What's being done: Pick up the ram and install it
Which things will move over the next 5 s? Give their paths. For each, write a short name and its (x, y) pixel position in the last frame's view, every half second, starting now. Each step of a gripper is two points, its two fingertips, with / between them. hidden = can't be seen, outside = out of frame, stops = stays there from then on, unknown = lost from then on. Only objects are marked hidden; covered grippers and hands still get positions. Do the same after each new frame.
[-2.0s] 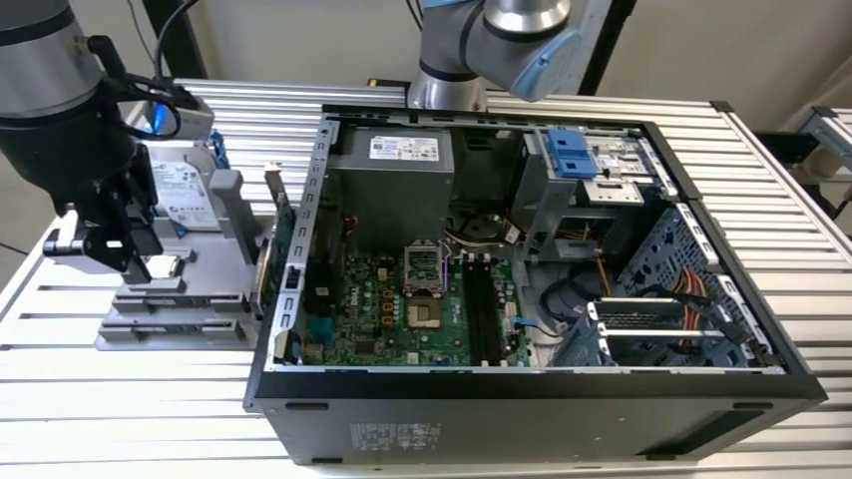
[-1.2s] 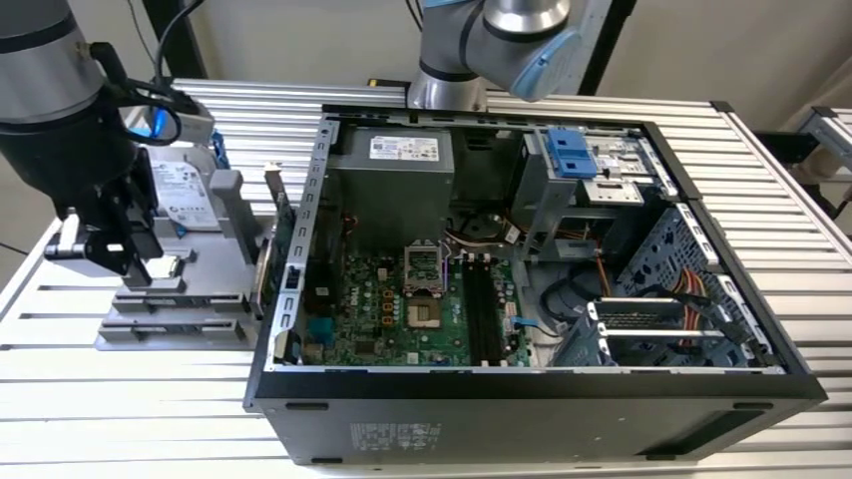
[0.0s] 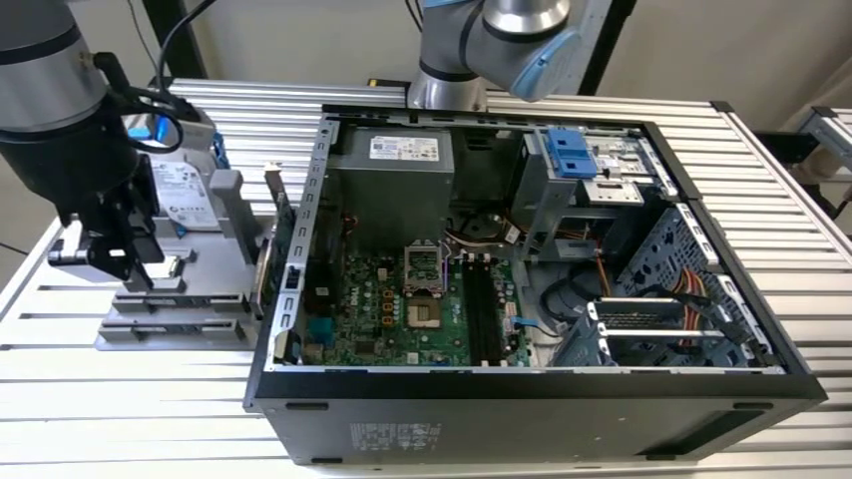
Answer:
gripper: (156, 234)/(128, 302) (156, 236)/(129, 305) (157, 239)/(130, 307) (158, 242)/(131, 310) (159, 243)/(132, 311) (159, 246)/(133, 314) (159, 251)/(132, 320) (160, 256)/(133, 325) (162, 260)/(136, 329) (164, 264)/(139, 333) (166, 268)/(141, 337)

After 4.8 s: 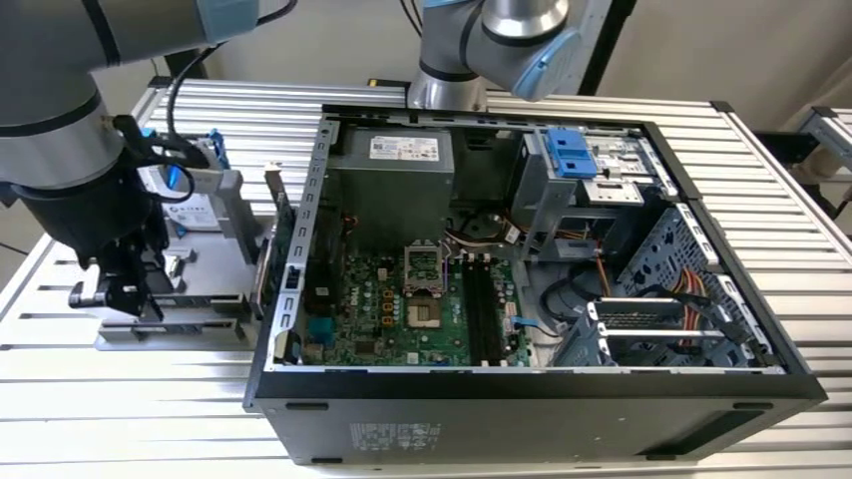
gripper: (165, 266)/(140, 335) (167, 270)/(142, 339) (169, 274)/(145, 343) (171, 278)/(148, 346) (173, 281)/(151, 350) (174, 285)/(152, 352) (175, 288)/(153, 355) (175, 290)/(154, 358) stops

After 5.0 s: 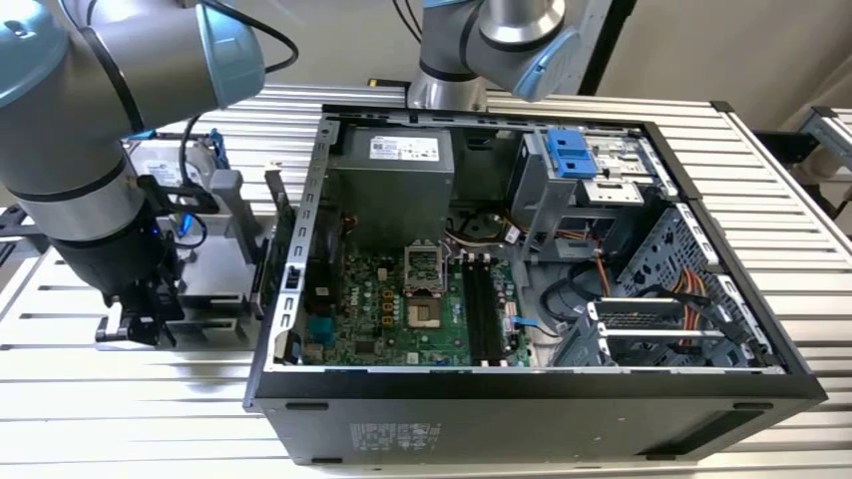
gripper: (176, 295)/(154, 362) (176, 295)/(155, 362) (176, 295)/(155, 362) (176, 295)/(155, 362) (176, 295)/(155, 362) (170, 333)/(170, 333) stops

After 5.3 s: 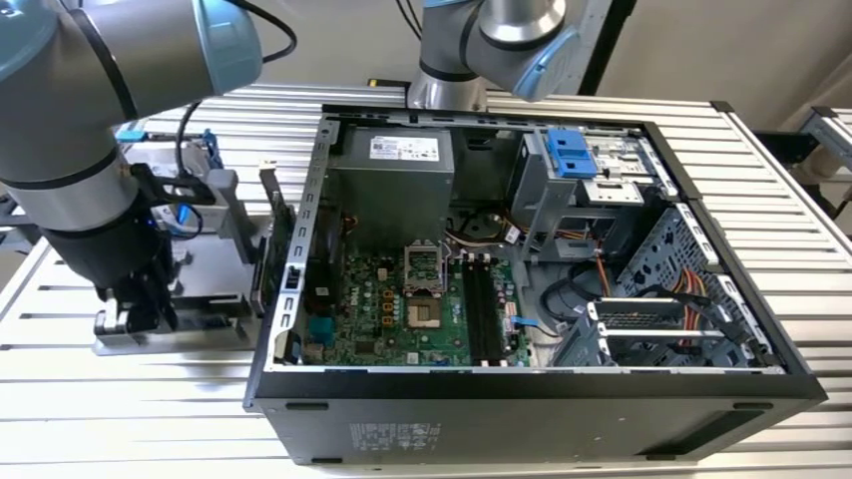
RAM stick: (165, 325) (163, 322) (161, 320) (159, 318) (158, 316) (155, 314) (153, 311) (151, 308) (150, 307) stops
gripper: (165, 327)/(165, 327) (163, 324)/(163, 324) (162, 322)/(162, 322) (161, 320)/(161, 320) (159, 319)/(159, 319) (158, 317)/(158, 317) (156, 314)/(156, 314) (154, 312)/(154, 312) (153, 309)/(153, 309) stops

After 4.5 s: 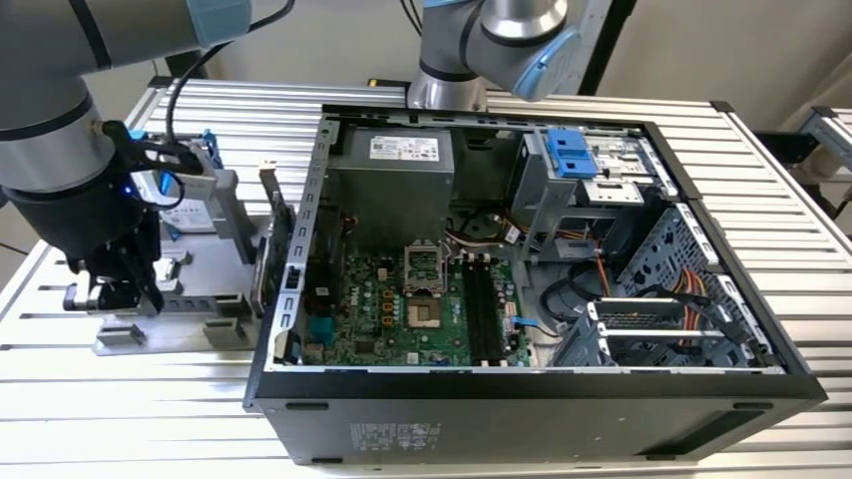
RAM stick: (148, 305) (146, 303) (146, 301) (148, 297) (152, 291) (151, 288) (149, 284) (147, 280) (144, 276) (141, 271) (137, 267)
gripper: (151, 307)/(151, 307) (150, 305)/(150, 305) (151, 303)/(151, 303) (153, 299)/(153, 299) (157, 294)/(157, 294) (158, 291)/(158, 291) (155, 287)/(155, 287) (153, 282)/(153, 282) (149, 278)/(149, 278) (144, 273)/(144, 273) (139, 269)/(139, 269)

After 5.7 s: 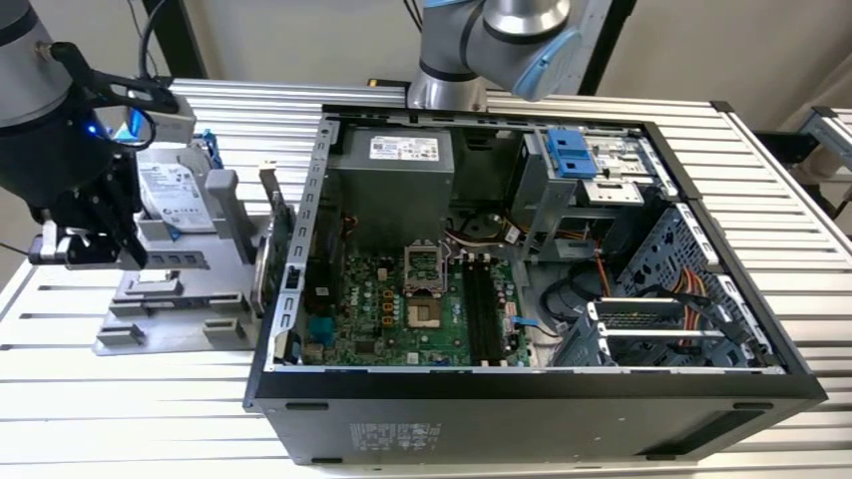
RAM stick: (134, 261) (133, 254) (131, 249) (128, 245) (126, 241) (124, 237) (121, 233) (118, 228) (115, 224) (111, 219) (109, 217)
gripper: (135, 262)/(135, 262) (136, 254)/(136, 254) (133, 250)/(133, 250) (130, 246)/(130, 246) (127, 242)/(127, 242) (125, 238)/(125, 238) (122, 233)/(122, 233) (119, 228)/(119, 228) (116, 224)/(116, 224) (113, 220)/(113, 220) (110, 216)/(110, 216)

